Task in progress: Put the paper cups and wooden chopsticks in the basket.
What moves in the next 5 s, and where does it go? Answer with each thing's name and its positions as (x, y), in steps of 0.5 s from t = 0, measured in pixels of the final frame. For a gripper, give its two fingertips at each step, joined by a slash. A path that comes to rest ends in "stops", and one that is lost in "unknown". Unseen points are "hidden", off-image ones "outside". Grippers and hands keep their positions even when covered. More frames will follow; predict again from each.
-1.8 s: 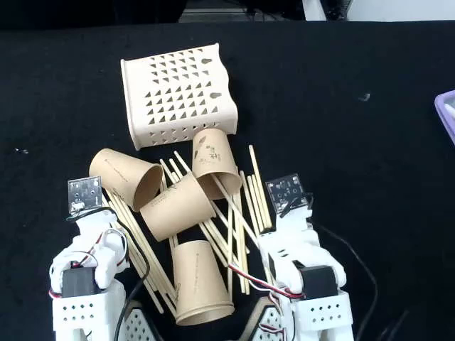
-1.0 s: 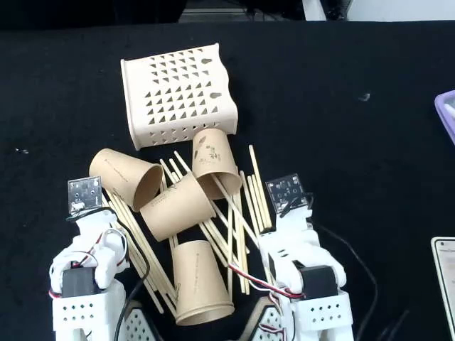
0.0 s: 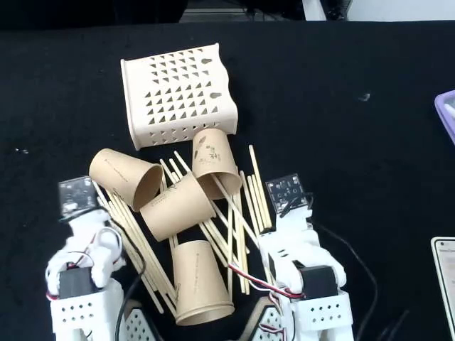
beige plastic basket: (178, 97) (178, 97) (178, 97) (178, 97) (168, 95) (142, 90) (116, 86) (100, 83) (100, 83) (124, 83) (153, 83)
left gripper: (87, 213)/(94, 212) (2, 180)/(10, 178) (48, 150)/(56, 145) (93, 120)/(102, 112) (116, 104)/(124, 95) (102, 109)/(109, 101) (89, 115)/(95, 107) (81, 107)/(88, 98) (81, 79)/(93, 67) (103, 81)/(115, 71) (131, 91)/(142, 83)
right gripper: (267, 228)/(274, 227) (287, 151)/(296, 149) (280, 135)/(288, 134) (272, 119)/(280, 119) (267, 111)/(274, 112) (265, 115)/(273, 116) (263, 119)/(271, 120) stops

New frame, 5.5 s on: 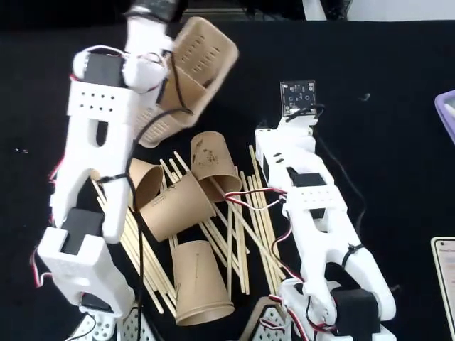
beige plastic basket: (182, 83) (186, 85) (183, 83) (171, 80) (180, 93) (182, 101) (176, 102) (172, 106) (170, 107) (169, 105) (167, 103)
brown paper cup: (215, 167) (215, 167) (215, 167) (215, 167) (215, 175) (216, 179) stops
wooden chopstick: (247, 225) (247, 225) (247, 225) (247, 225) (249, 234) (252, 238) (255, 237) stops
left gripper: (159, 102)/(168, 94) (158, 97)/(168, 88) (151, 93)/(161, 84) (146, 90)/(154, 81) (142, 89)/(150, 83) (137, 89)/(145, 85) (131, 91)/(140, 86) (125, 95)/(134, 91) (120, 98)/(137, 93) (111, 104)/(130, 98) (100, 113)/(110, 108)
right gripper: (262, 121)/(270, 122) (262, 121)/(270, 122) (262, 121)/(270, 122) (262, 121)/(270, 122) (262, 121)/(270, 122) (262, 121)/(270, 122) (262, 121)/(270, 122) (262, 121)/(270, 122) (264, 122)/(272, 122) (256, 144)/(265, 141) (241, 180)/(252, 172)

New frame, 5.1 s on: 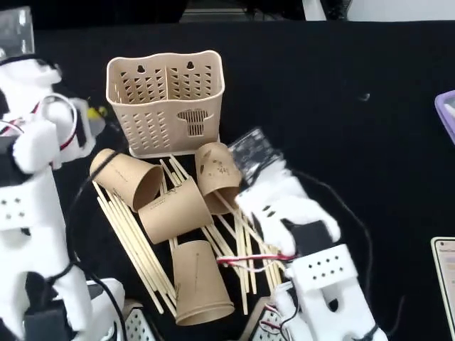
brown paper cup: (219, 179) (214, 175) (212, 174) (213, 174) (216, 174) (233, 167) (222, 135) (204, 97) (186, 59) (185, 61) (188, 72)
brown paper cup: (176, 212) (175, 215) (174, 216) (174, 216) (174, 215) (174, 213) (171, 210) (168, 207) (166, 204) stops
wooden chopstick: (256, 237) (250, 234) (249, 233) (249, 232) (250, 232) (238, 245) (235, 249) stops
left gripper: (97, 114)/(106, 110) (88, 163)/(95, 159) (87, 184)/(94, 182) stops
right gripper: (237, 187)/(249, 178) (234, 189)/(249, 180) (222, 198)/(244, 183) (219, 198)/(239, 184) (226, 190)/(237, 183) (255, 168)/(263, 161) (246, 131)/(255, 125) (228, 90)/(237, 85) (210, 49)/(219, 44) (201, 80)/(213, 71) (193, 129)/(210, 115)

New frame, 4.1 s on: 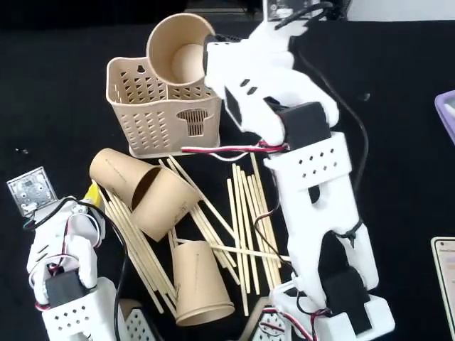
brown paper cup: (182, 51) (185, 63) (189, 75) (192, 87) (192, 87) (192, 87) (192, 87) (192, 87) (192, 87) hidden hidden
brown paper cup: (165, 203) (165, 203) (165, 203) (165, 203) (165, 203) (165, 205) (194, 202) (220, 201) (222, 201) (213, 146) (200, 54)
wooden chopstick: (234, 250) (234, 250) (234, 250) (234, 250) (234, 250) (236, 250) (237, 250) (243, 249) (247, 248) stops
right gripper: (207, 40)/(215, 36) (199, 90)/(212, 80) (192, 139)/(209, 123) (184, 188)/(206, 167) (173, 199)/(192, 179) (171, 202)/(184, 188) (201, 200)/(209, 190) (209, 214)/(221, 199) (201, 220)/(212, 209) (194, 164)/(202, 157) (181, 76)/(190, 69)

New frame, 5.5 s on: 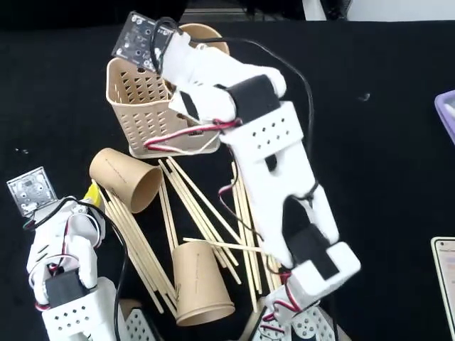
brown paper cup: (196, 60) (191, 80) stops
double brown paper cup: (200, 283) (200, 283) (200, 283) (200, 283) (200, 283) (199, 275) (198, 265) (197, 253) (196, 248) (193, 250) (214, 220)
wooden chopstick: (250, 248) (250, 248) (250, 248) (250, 248) (250, 248) (255, 247) (261, 246) (267, 229) (279, 198) (282, 193) (282, 193)
left gripper: (89, 185)/(96, 183) (89, 185)/(96, 183) (89, 185)/(96, 183) (89, 185)/(96, 183) (79, 183)/(86, 181) (76, 182)/(83, 180) stops
right gripper: (176, 83)/(184, 76) (181, 98)/(203, 71) (197, 178)/(213, 157) (205, 262)/(210, 234) (205, 306)/(196, 269) (203, 303)/(193, 262) (201, 291)/(194, 247) (204, 280)/(200, 237) (202, 274)/(200, 244) (200, 257)/(202, 239) (226, 213)/(233, 202)

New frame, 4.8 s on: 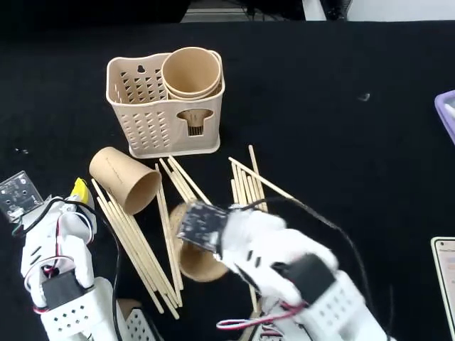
double brown paper cup: (200, 242) (235, 186) (224, 126) (215, 74) (198, 46) (182, 54) (186, 65) (191, 74) stops
right gripper: (208, 240)/(213, 229) (254, 171)/(262, 161) (250, 101)/(262, 94) (239, 56)/(251, 50) (220, 31)/(231, 26) (200, 40)/(211, 35) (199, 49)/(214, 41) (183, 89)/(205, 75) (150, 168)/(168, 148) (145, 182)/(155, 159) (141, 196)/(142, 171)

